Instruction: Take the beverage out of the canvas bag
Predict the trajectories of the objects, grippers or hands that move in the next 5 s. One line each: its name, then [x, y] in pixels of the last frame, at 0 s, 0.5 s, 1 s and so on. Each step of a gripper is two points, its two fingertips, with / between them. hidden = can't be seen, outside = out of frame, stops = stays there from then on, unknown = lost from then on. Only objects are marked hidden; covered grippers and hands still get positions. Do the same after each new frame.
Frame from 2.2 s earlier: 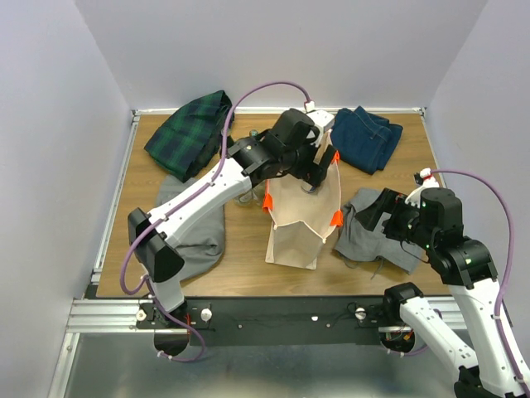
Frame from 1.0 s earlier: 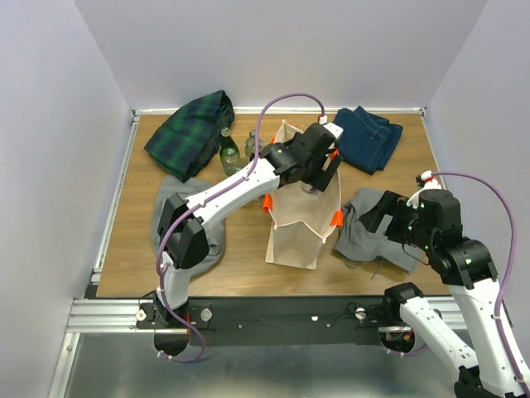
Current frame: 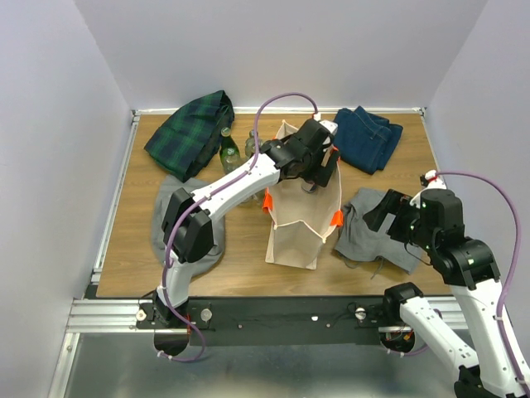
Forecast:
robot's left gripper: [301, 168]/[325, 179] [300, 169]/[325, 177] [298, 167]/[323, 174] [303, 160]/[328, 166] [303, 160]/[328, 165] [302, 164]/[326, 170] [302, 166]/[325, 171] [303, 165]/[325, 170] stops

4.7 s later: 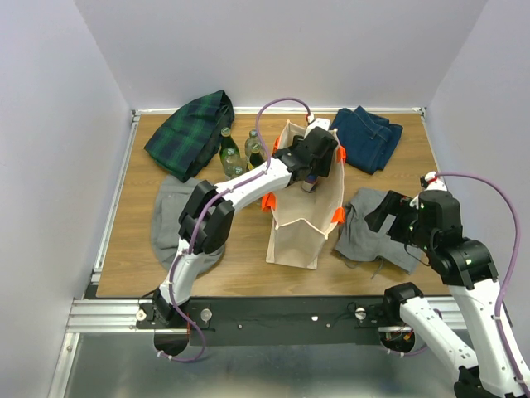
blue and silver drink can: [311, 178] [311, 178] [310, 178] [310, 178] [310, 179] [309, 179] [307, 182] [304, 185] [300, 188] [304, 186] [304, 182]
robot's left gripper: [303, 163]/[322, 167] [301, 163]/[321, 167] [304, 163]/[320, 167] [303, 164]/[322, 168] [304, 165]/[320, 169] [304, 166]/[320, 169] [302, 168]/[318, 172] [299, 170]/[315, 174] [296, 172]/[311, 176] [299, 170]/[315, 175] [301, 165]/[317, 171]

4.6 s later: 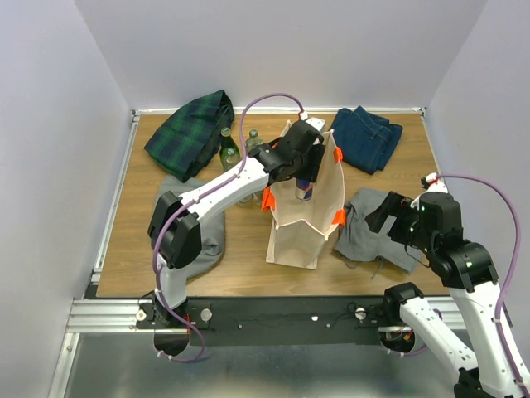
blue and silver drink can: [305, 185] [303, 181] [302, 177] [298, 174] [296, 164] [292, 158] [273, 160] [249, 162] [234, 171] [238, 181] [243, 191]
robot's left gripper: [300, 169]/[316, 174] [301, 165]/[317, 171] [299, 158]/[315, 165] [294, 155]/[311, 162] [288, 147]/[305, 154] [287, 137]/[305, 145] [265, 133]/[284, 140] [240, 133]/[260, 139] [220, 160]/[240, 165] [225, 176]/[244, 180] [234, 179]/[252, 182]

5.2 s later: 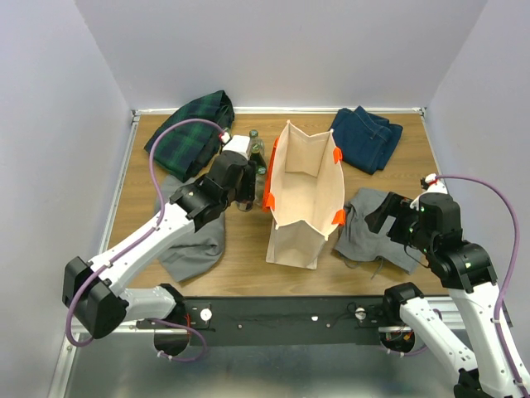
blue and silver drink can: [244, 195] [250, 198] [250, 202] stops
robot's left gripper: [236, 182]/[253, 184] [242, 187]/[258, 189] [244, 189]/[260, 191] [245, 191]/[260, 194] [244, 192]/[260, 194] [242, 194]/[258, 197] [239, 193]/[259, 196] [233, 192]/[255, 195] [226, 175]/[254, 179] [222, 158]/[252, 162] [199, 154]/[228, 154]

